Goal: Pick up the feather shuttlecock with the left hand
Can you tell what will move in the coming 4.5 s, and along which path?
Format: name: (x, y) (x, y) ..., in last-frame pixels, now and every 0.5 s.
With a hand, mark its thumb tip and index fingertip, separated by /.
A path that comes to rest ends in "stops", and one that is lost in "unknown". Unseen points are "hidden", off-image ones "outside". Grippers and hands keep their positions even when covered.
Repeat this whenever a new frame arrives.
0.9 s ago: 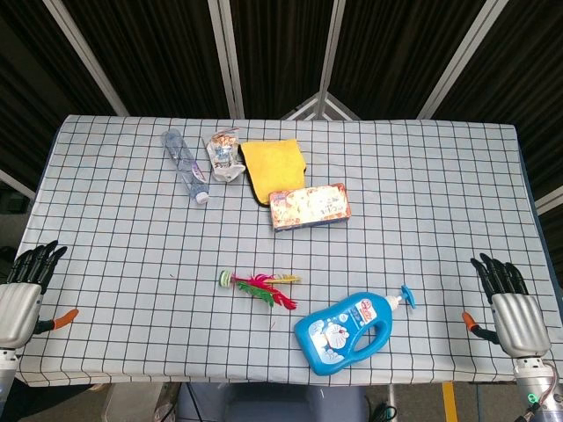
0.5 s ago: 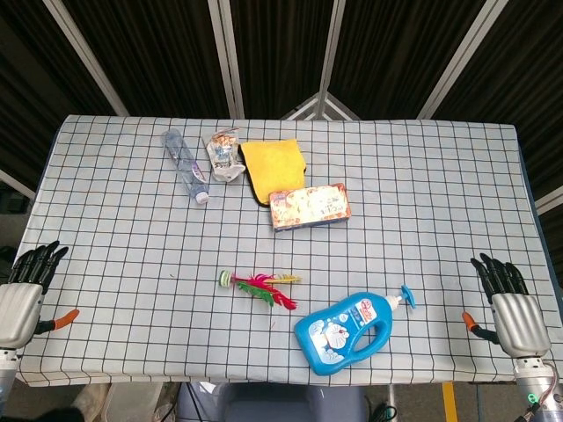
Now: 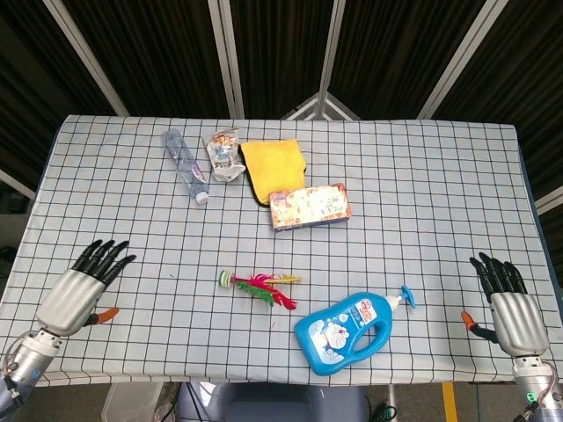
colorful feather shuttlecock: (259, 287) (259, 287) (259, 287) (259, 287) (259, 287) (257, 289) (245, 287) (218, 273) (210, 280) (205, 284)
left robot hand: (118, 309)/(135, 256) (208, 311)/(225, 286) (255, 308)/(270, 287) (270, 306)/(284, 287) (267, 305)/(279, 288) (262, 302)/(272, 287) (240, 288)/(246, 277) (199, 274)/(203, 260) (174, 281)/(178, 237) (159, 285)/(164, 223)

